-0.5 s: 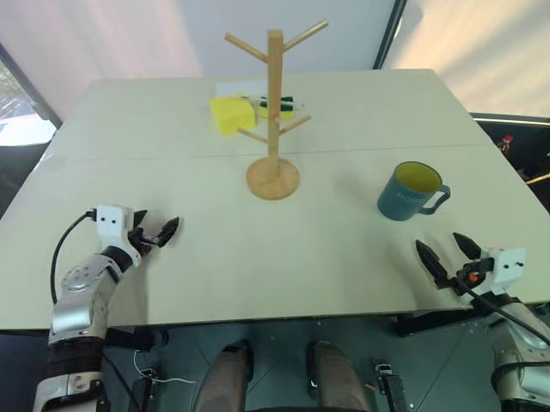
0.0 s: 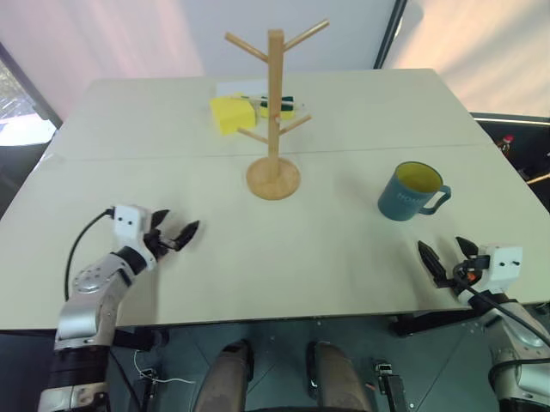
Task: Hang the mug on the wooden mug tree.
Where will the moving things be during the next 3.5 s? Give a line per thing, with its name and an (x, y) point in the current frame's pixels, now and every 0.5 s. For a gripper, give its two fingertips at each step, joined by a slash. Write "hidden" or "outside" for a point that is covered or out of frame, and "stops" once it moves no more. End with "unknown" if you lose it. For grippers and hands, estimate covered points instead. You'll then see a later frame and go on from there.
teal mug with yellow-green interior: (411, 191) (411, 191) (411, 191) (409, 196) (346, 175) (294, 163) (275, 154) (256, 146)
left gripper: (169, 209)/(199, 221) (238, 217)/(262, 244) (306, 224)/(324, 267) (305, 223)/(323, 266) (249, 196)/(271, 230) (220, 181)/(245, 211) (209, 170)/(235, 200) (198, 159)/(226, 189)
right gripper: (418, 240)/(455, 237) (420, 226)/(459, 224) (422, 212)/(462, 210) (426, 203)/(440, 201) (367, 158)/(372, 154) (314, 137)/(318, 133) (289, 128)/(294, 123) (264, 119)/(270, 114)

